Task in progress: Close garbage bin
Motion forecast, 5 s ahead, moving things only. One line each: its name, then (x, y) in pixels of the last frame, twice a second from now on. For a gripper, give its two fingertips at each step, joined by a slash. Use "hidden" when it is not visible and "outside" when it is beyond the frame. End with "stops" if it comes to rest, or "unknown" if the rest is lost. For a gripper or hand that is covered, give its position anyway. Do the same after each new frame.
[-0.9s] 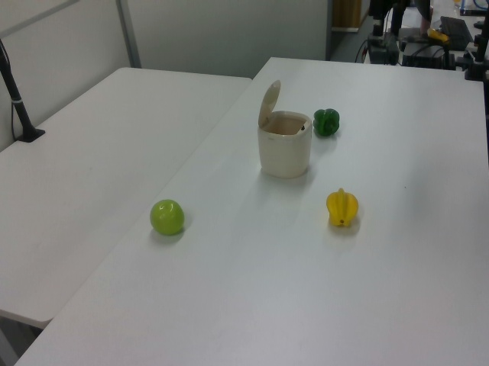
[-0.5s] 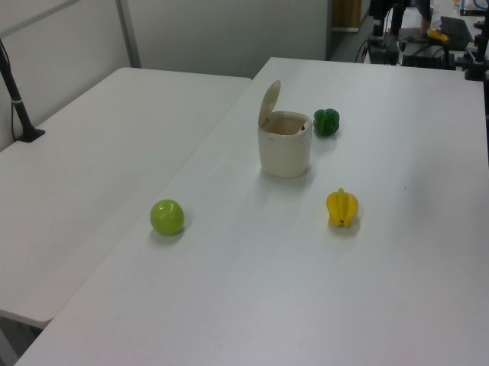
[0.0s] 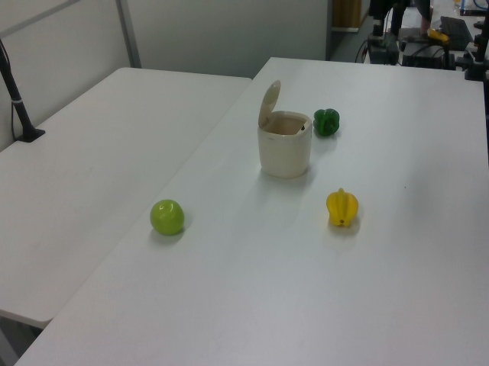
gripper: (396, 27)/(378, 35) (395, 28)/(378, 36) (393, 29)/(378, 36) (387, 38)/(381, 41) (383, 40)/(382, 40) (353, 35)/(353, 35) (328, 37)/(328, 38) (304, 41)/(303, 41) (295, 33)/(295, 33) (279, 41)/(279, 41) (275, 49)/(274, 49)

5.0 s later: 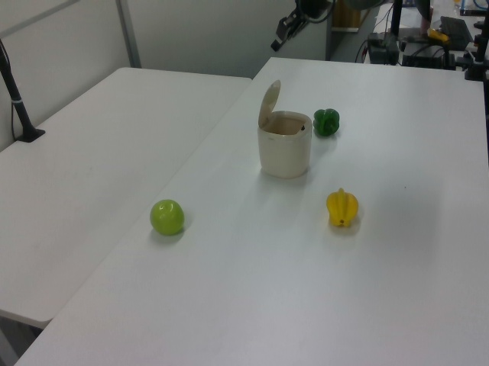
cream garbage bin lid: (270, 104) (270, 104) (270, 104) (274, 105) (279, 113) (282, 117) (284, 122) stops
gripper: (275, 49)/(274, 49) (269, 69)/(269, 69) (266, 79)/(266, 79) (276, 96)/(276, 96) (284, 106)/(284, 106) (287, 111)/(287, 111) (289, 121)/(289, 121) (288, 120)/(288, 121) (298, 98)/(298, 98) (334, 81)/(334, 81) (372, 55)/(369, 58)

